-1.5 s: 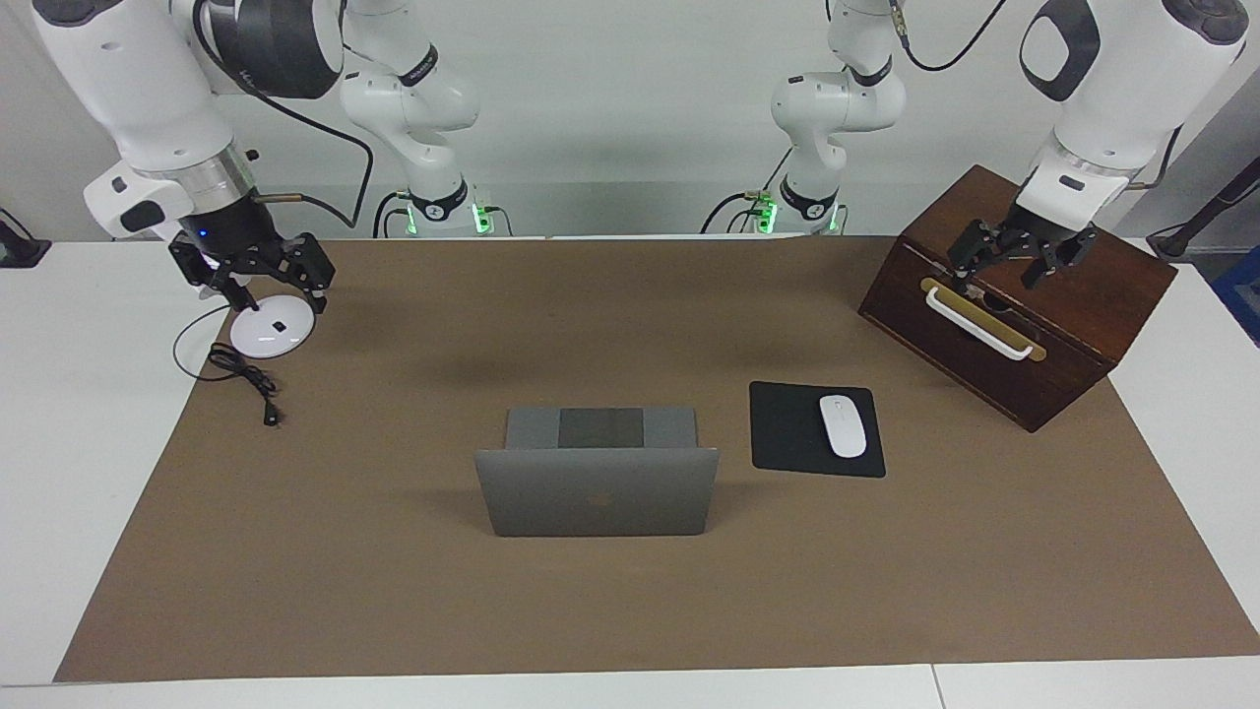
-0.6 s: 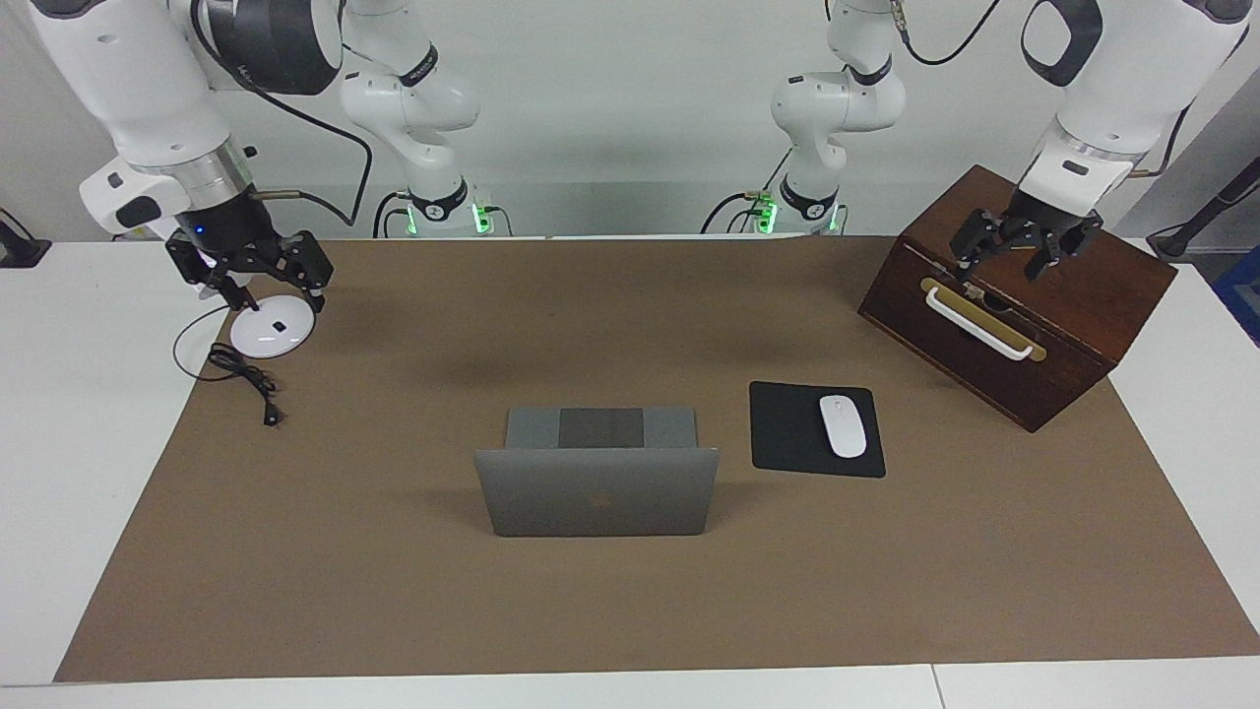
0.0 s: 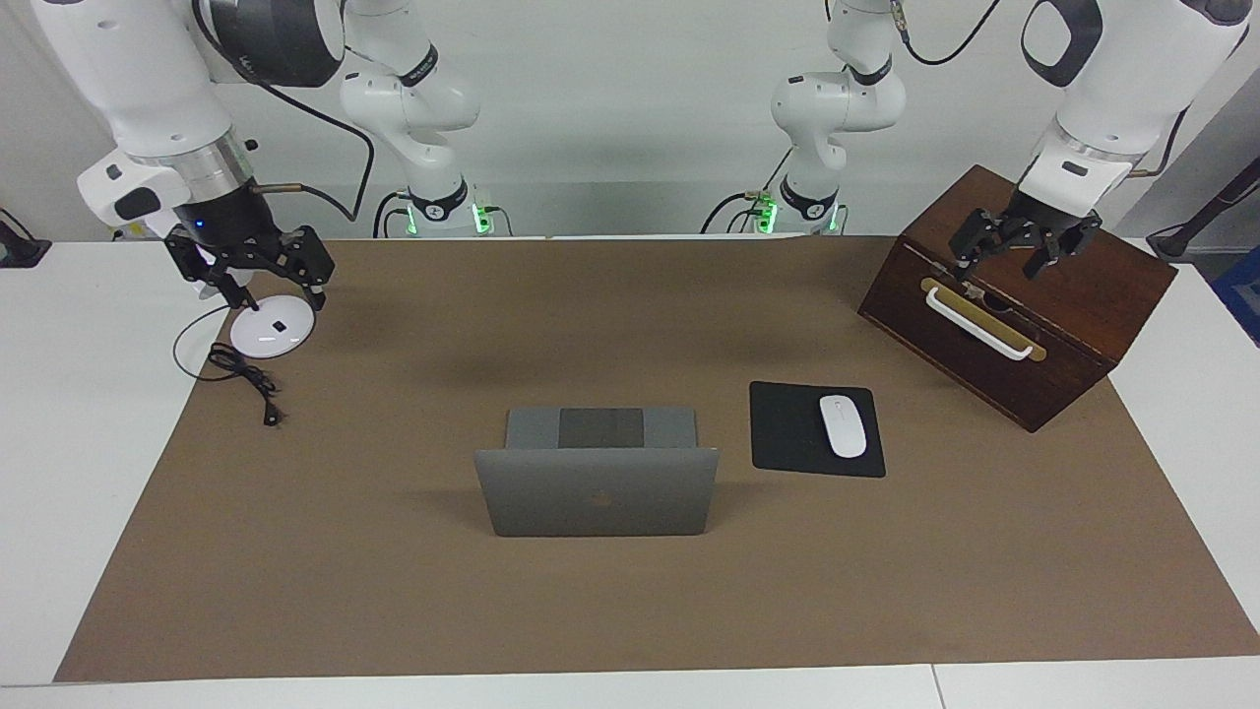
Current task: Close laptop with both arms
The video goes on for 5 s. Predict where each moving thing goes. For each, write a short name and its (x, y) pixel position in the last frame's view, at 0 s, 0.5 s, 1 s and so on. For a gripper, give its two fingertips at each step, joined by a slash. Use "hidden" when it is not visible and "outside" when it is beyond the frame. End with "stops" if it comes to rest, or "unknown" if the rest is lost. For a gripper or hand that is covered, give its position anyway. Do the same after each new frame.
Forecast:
robot's left gripper: (963, 276)/(1028, 273) (967, 275)/(1031, 271) (992, 286)/(1014, 285) (1003, 287)/(1003, 287) (959, 309)/(960, 309) (861, 331)/(861, 331) (762, 344)/(762, 344) (721, 365)/(722, 366) (703, 391)/(704, 391) (683, 404)/(684, 405) (679, 413)/(679, 413)
robot's right gripper: (241, 304)/(317, 306) (246, 307)/(322, 308) (245, 306)/(320, 308) (276, 341)/(327, 340) (373, 415)/(374, 415) (481, 437)/(482, 437) (501, 460)/(502, 460) (507, 472)/(508, 472) (553, 476)/(554, 476) (549, 479)/(550, 479) (553, 494)/(554, 494)

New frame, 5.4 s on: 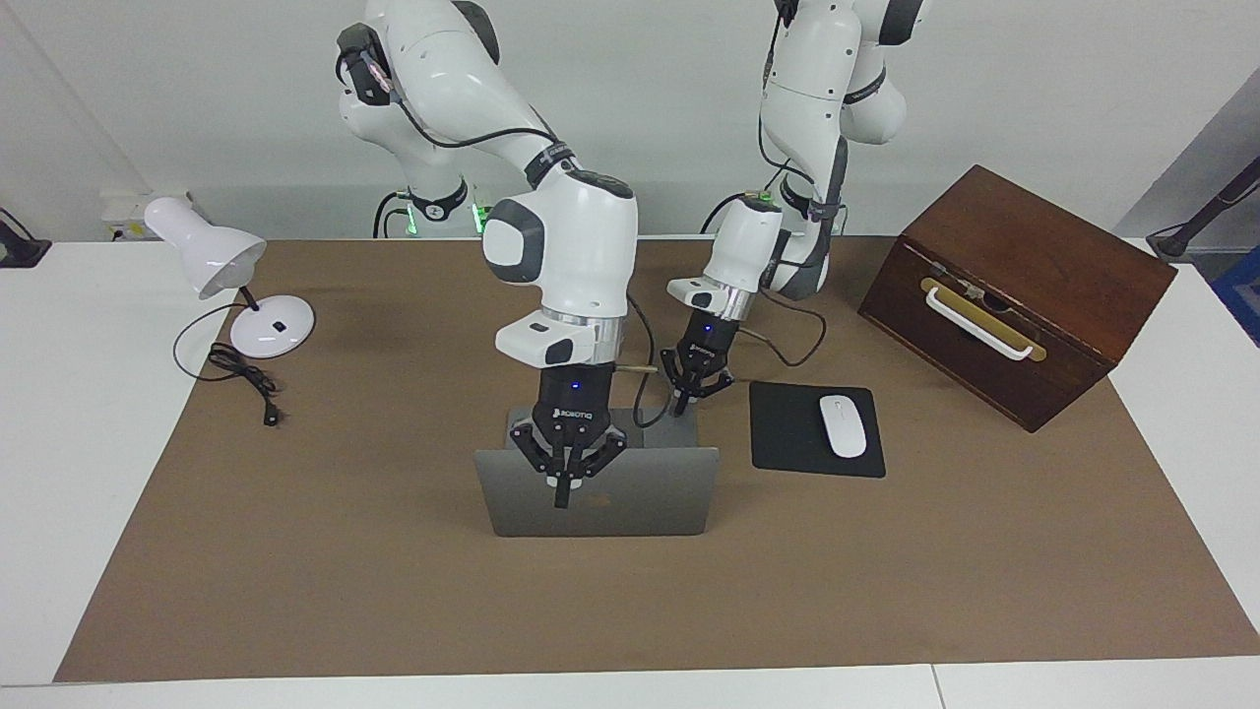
robot's right gripper: (559, 505)/(560, 505) (563, 500)/(564, 500) (568, 476)/(569, 476) (561, 458)/(561, 458) (555, 450)/(556, 450) (556, 432)/(557, 432) (562, 424)/(563, 424) (576, 420)/(576, 420) (581, 420)/(581, 420) stops

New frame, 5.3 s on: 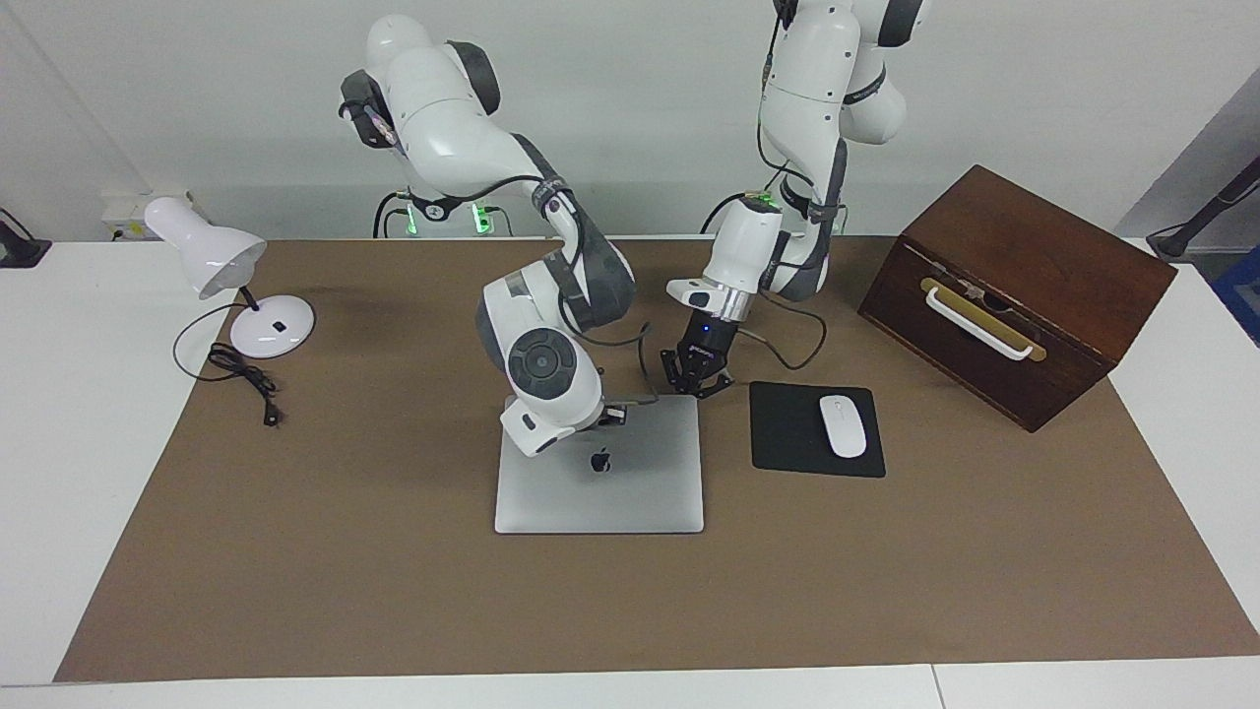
robot's left gripper: (679, 416)/(679, 417) (679, 416)/(679, 417) (679, 416)/(679, 417) (685, 422)/(686, 422) (714, 421)/(714, 421) (743, 396)/(744, 396) (815, 381)/(825, 384) (865, 360)/(925, 370) (931, 315)/(997, 322) (955, 277)/(1021, 282) (971, 258)/(1036, 259)
robot's right gripper: (590, 423)/(590, 423) (590, 423)/(591, 423) (586, 416)/(587, 416) (512, 406)/(512, 406) (341, 328)/(404, 322) (244, 259)/(343, 252) (214, 275)/(303, 269) (229, 278)/(305, 281) stops

